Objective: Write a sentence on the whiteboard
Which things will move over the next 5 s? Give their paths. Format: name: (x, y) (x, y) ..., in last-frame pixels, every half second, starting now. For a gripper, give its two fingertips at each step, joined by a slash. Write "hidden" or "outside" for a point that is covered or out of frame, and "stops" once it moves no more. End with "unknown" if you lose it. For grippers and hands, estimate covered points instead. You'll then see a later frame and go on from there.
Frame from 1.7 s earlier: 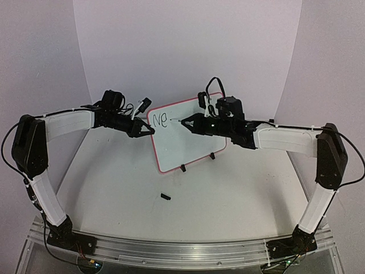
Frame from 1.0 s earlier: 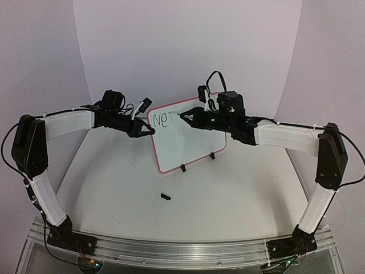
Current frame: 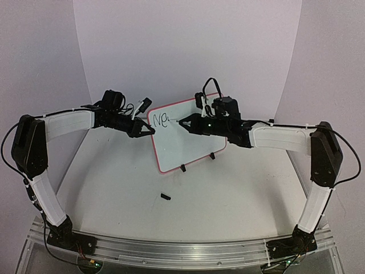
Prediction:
white marker pen: (179, 122) (180, 122) (180, 122) (181, 122) (183, 124) (186, 121) (190, 112) (194, 105) (199, 111) (195, 112) (193, 112)
right gripper: (179, 123)/(180, 120) (179, 124)/(180, 121) (180, 124)/(181, 121) (180, 124)/(181, 121) (182, 125)/(184, 122) (186, 123)/(187, 120) (190, 113)/(191, 111) (194, 106)/(195, 104) (199, 113)/(200, 110) (195, 114)/(196, 111) (192, 114)/(193, 111)

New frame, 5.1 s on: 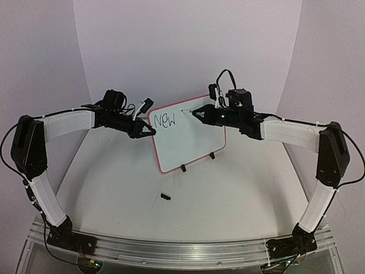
white marker pen: (193, 112) (193, 115) (193, 117) (192, 116) (192, 114) (192, 118) (192, 121) (193, 120) (195, 116) (197, 113) (195, 112)
right gripper: (192, 114)/(193, 111) (192, 116)/(193, 113) (192, 118)/(193, 115) (192, 118)/(193, 115) (191, 116)/(192, 113) (191, 119)/(192, 116) (191, 122)/(192, 119) (192, 121)/(193, 119) (194, 118)/(195, 115) (196, 114)/(197, 112) (195, 113)/(196, 111)

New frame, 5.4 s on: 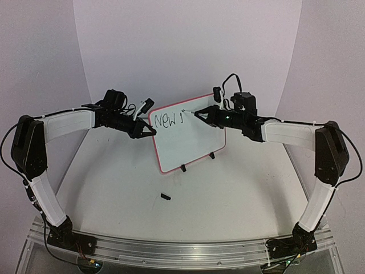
white marker pen: (194, 113) (194, 117) (195, 116) (196, 115) (197, 113) (198, 111) (199, 111) (198, 111) (198, 112) (199, 116) (203, 111)
right gripper: (194, 115)/(195, 112) (194, 119)/(195, 116) (195, 118)/(196, 115) (196, 117)/(196, 114) (196, 114)/(197, 111) (197, 113)/(198, 110) (198, 113)/(199, 110) (197, 112)/(198, 109) (197, 114)/(198, 111) (199, 117)/(200, 115) (202, 113)/(203, 110)

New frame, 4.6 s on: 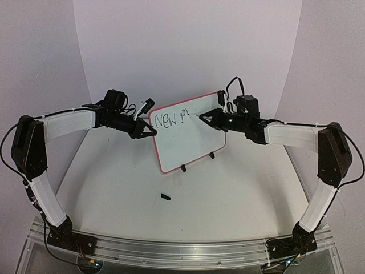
white marker pen: (200, 116) (204, 110) (202, 110) (201, 113) (200, 119) (199, 124) (199, 123) (200, 120) (200, 115) (205, 109) (207, 108)
right gripper: (199, 118)/(200, 115) (202, 112)/(204, 109) (201, 111)/(202, 108) (200, 115)/(201, 112) (199, 121)/(201, 118) (199, 125)/(200, 123) (199, 125)/(200, 122) (199, 122)/(200, 119) (200, 117)/(201, 114) (204, 111)/(205, 108) (206, 110)/(207, 107)

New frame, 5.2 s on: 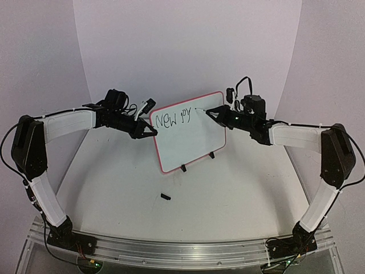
white marker pen: (206, 111) (205, 109) (204, 111) (204, 113) (205, 116) (206, 118) (205, 119) (204, 119) (205, 118) (207, 116) (210, 112)
right gripper: (205, 113)/(206, 110) (204, 111)/(205, 108) (203, 112)/(204, 109) (203, 114)/(204, 112) (204, 117)/(205, 115) (205, 119)/(206, 117) (204, 120)/(205, 118) (203, 120)/(204, 117) (204, 119)/(205, 116) (206, 118)/(207, 115) (209, 113)/(211, 110)

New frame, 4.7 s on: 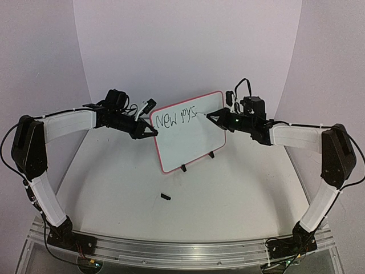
white marker pen: (207, 115) (213, 109) (213, 110) (212, 111) (214, 109) (214, 111) (215, 119) (217, 109) stops
right gripper: (206, 116)/(208, 114) (212, 110)/(213, 107) (212, 111)/(213, 108) (211, 112)/(212, 110) (213, 110)/(214, 108) (213, 113)/(214, 110) (213, 120)/(215, 117) (215, 111)/(217, 108) stops

